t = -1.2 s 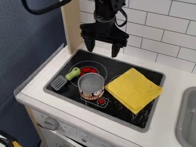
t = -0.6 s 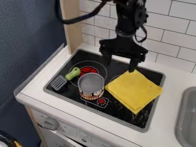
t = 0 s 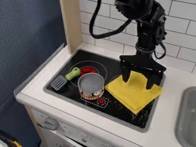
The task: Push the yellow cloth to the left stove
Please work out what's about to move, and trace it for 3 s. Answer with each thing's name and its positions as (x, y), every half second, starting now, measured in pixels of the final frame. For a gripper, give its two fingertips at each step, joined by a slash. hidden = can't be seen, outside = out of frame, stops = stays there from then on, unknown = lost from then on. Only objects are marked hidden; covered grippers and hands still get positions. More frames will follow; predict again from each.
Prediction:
yellow cloth: (134, 90) (133, 89) (128, 84) (107, 72) (86, 64) (83, 63) (80, 63)
tin can with grey lid: (91, 86) (91, 86) (88, 86) (85, 87) stops
black robot gripper: (125, 82)/(148, 89) (126, 87)/(147, 94) (119, 82)/(140, 88) (99, 71)/(118, 75) (78, 64)/(96, 64) (74, 56)/(93, 57) (70, 48)/(90, 50)

